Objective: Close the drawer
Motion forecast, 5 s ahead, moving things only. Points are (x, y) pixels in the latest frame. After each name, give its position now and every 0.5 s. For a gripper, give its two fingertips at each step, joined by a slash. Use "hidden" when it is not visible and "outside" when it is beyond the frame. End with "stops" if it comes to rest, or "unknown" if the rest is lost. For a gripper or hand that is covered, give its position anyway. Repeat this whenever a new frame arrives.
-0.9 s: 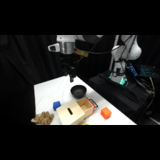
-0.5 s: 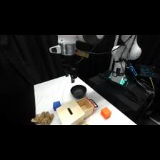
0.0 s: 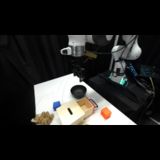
wooden drawer with red front and black handle: (83, 108) (83, 108) (83, 108) (83, 108) (83, 108) (83, 108) (83, 108) (83, 109) (78, 110) (73, 113) (72, 114)
gripper: (75, 76)/(81, 81) (83, 79)/(90, 84) (87, 84)/(93, 90) (88, 87)/(95, 93) (89, 90)/(95, 97) (89, 91)/(95, 98) (87, 94)/(93, 100) (86, 98)/(92, 105) (82, 98)/(87, 105) (76, 98)/(80, 106) (74, 99)/(78, 108)

